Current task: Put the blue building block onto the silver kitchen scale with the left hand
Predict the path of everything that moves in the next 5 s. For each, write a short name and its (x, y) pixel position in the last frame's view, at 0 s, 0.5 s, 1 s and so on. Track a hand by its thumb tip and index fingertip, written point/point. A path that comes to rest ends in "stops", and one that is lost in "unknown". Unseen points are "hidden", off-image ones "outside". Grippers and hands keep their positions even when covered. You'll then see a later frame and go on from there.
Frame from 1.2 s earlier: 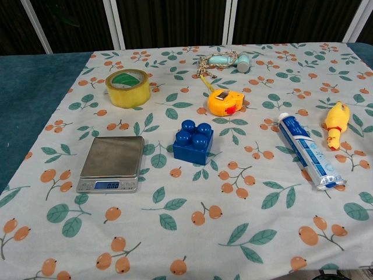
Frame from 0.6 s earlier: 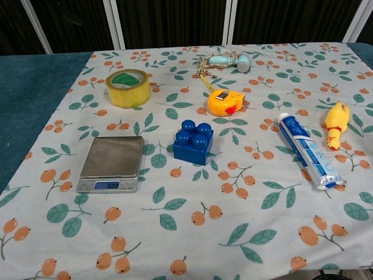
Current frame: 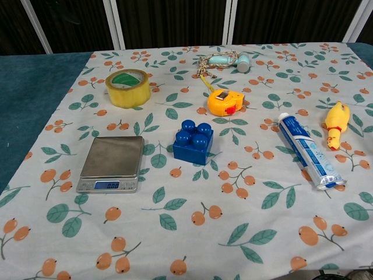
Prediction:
left robot hand: (27, 12)/(80, 23) (0, 55)/(52, 45) (0, 150)/(53, 105) (2, 222)/(58, 170) (13, 232)/(64, 180) (29, 227)/(76, 177) (33, 232)/(82, 183) (35, 234)/(85, 185) (35, 235)/(85, 186) (34, 235)/(84, 186) (35, 231)/(83, 183)

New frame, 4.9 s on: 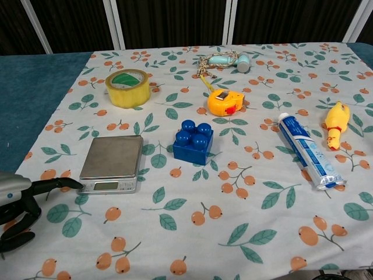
blue building block: (194, 143) (194, 143) (194, 143) (194, 143) (194, 143) (193, 140) (192, 134) (158, 105) (102, 127) (103, 143) (105, 147)
left robot hand: (34, 235)/(83, 187) (36, 208)/(82, 159) (78, 158)/(119, 100) (135, 127)/(172, 75) (171, 144)/(211, 97) (178, 152)/(216, 109) (182, 144)/(213, 111) (148, 116)/(178, 84) (89, 138)/(126, 105) (88, 155)/(129, 117) (87, 163)/(139, 111)

